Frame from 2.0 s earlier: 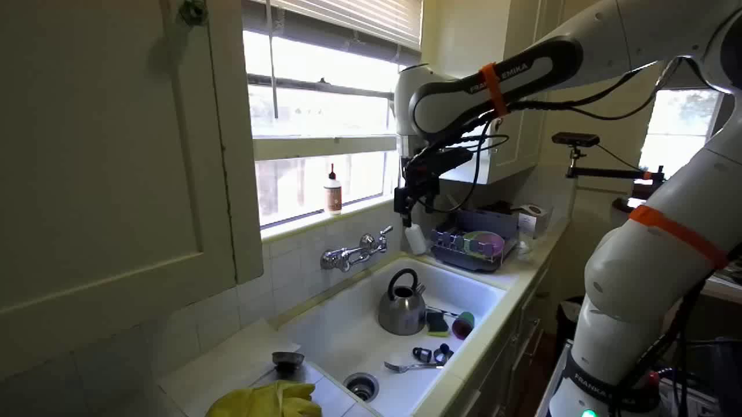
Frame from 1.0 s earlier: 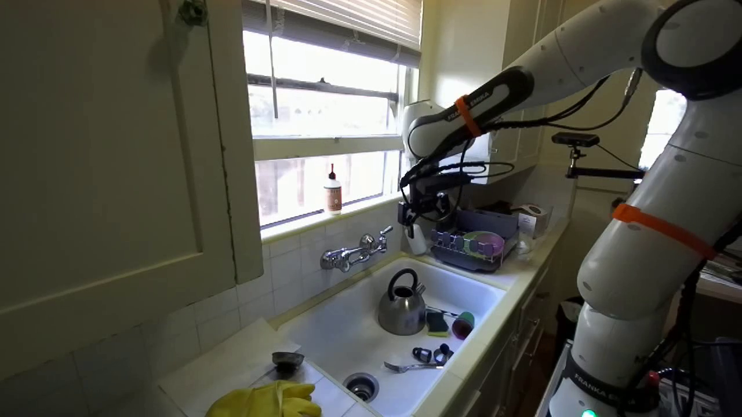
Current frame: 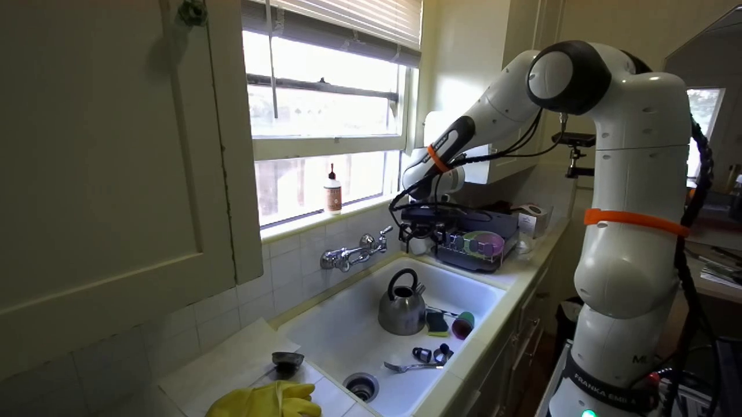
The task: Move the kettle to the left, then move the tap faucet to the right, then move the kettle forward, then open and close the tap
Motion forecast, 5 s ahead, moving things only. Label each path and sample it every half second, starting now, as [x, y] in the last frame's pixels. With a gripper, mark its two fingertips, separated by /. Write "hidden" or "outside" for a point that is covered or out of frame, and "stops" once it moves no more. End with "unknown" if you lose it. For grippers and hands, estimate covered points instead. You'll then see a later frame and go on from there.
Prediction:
steel kettle with black handle: [402, 306] [402, 306] [402, 306] [402, 306] [402, 306] [403, 307] [399, 311] [394, 317] [388, 321] [383, 324] [381, 324]
gripper: [436, 254]/[410, 253] [433, 255]/[408, 252] [420, 265]/[399, 257] [415, 271]/[396, 261] [412, 276]/[397, 267] [406, 279]/[400, 276] [401, 283]/[399, 282] [397, 288]/[395, 287] [390, 291]/[388, 290] [385, 295]/[382, 295] [389, 287]/[375, 284]

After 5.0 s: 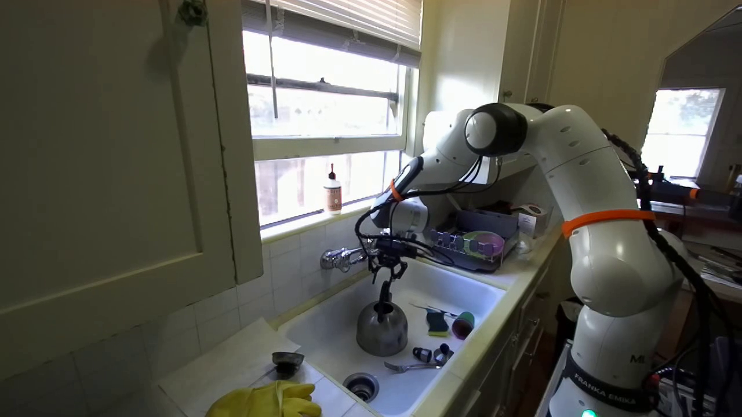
chrome faucet spout: [354, 259] [354, 259] [354, 259] [354, 259] [354, 259] [354, 259] [356, 259] [358, 259] [361, 258] [366, 256] [369, 255]
gripper: [389, 287]/[375, 284] [400, 272]/[377, 266] [398, 252]/[373, 246] [381, 253]/[357, 246] [372, 256]/[347, 248] [367, 260]/[342, 252] [368, 261]/[343, 254] [371, 259]/[347, 255] [385, 258]/[361, 256] [391, 258]/[367, 256] [396, 257]/[372, 256]

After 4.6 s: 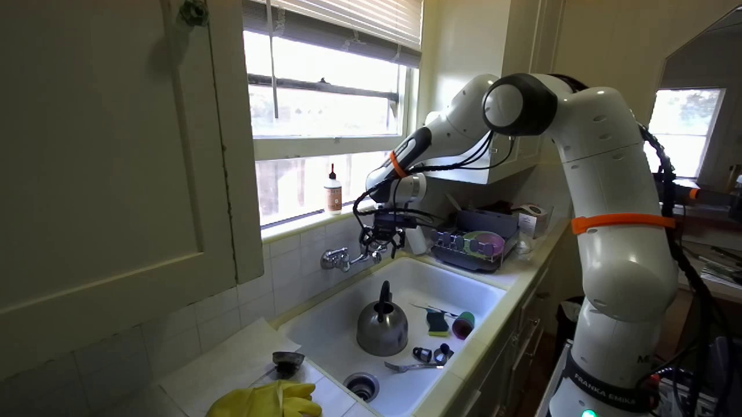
gripper: [392, 258]/[368, 256] [397, 257]/[373, 256] [400, 257]/[376, 255] [403, 259]/[379, 258] [411, 267]/[387, 267] [414, 270]/[388, 270] [410, 275]/[384, 274] [403, 284]/[378, 282] [403, 286]/[378, 285] [400, 286]/[375, 285] [398, 294]/[373, 292]

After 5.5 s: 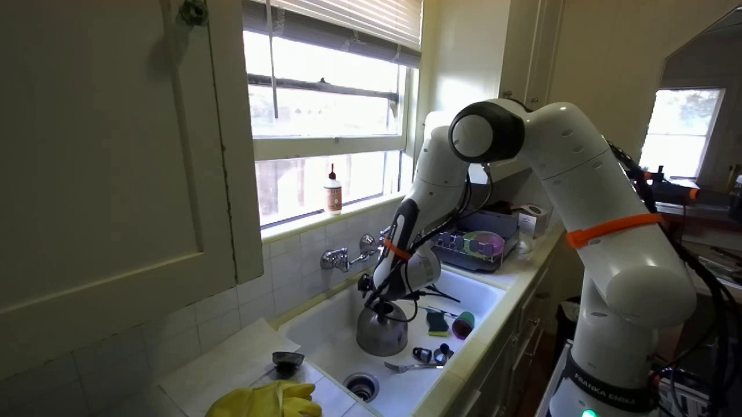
gripper: [388, 298]/[364, 296] [383, 299]/[361, 298] [381, 300]/[373, 301] [382, 304]/[379, 304] [385, 307]/[382, 307] [389, 307]/[387, 308] [393, 308]/[391, 309] [396, 305]/[393, 305] [401, 301]/[385, 303] [407, 300]/[381, 304] [414, 290]/[388, 292]

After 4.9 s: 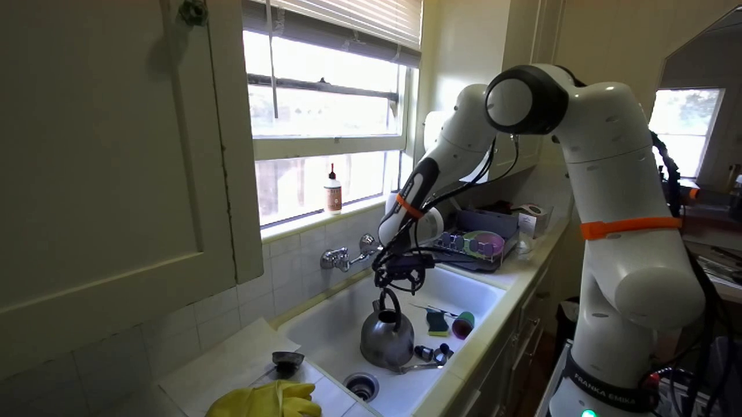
gripper: [412, 294]/[386, 297] [417, 279]/[391, 279] [393, 270]/[365, 265] [361, 262]/[334, 254] [348, 261]/[323, 252] [344, 262]/[320, 253] [337, 262]/[326, 258] [336, 267]/[334, 267] [339, 271]/[339, 271] stops

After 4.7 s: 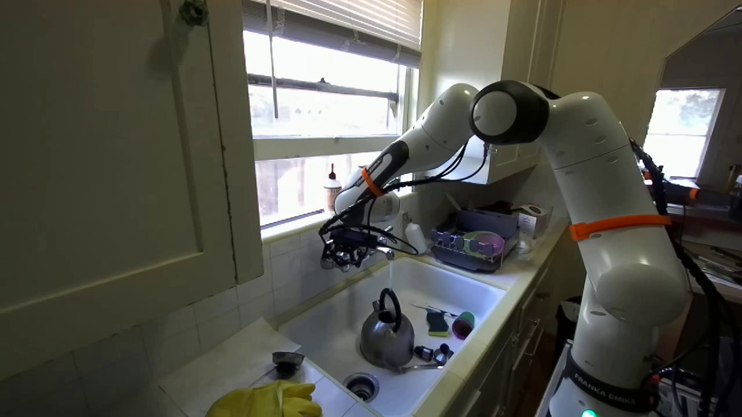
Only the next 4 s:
gripper: [339, 271]/[339, 271] [337, 268]/[337, 268] [334, 268]/[334, 268] [327, 269]/[327, 269] [322, 268]/[322, 268] [324, 269]/[317, 267] [338, 274]/[316, 269] [372, 274]/[346, 273] [394, 260]/[370, 260]

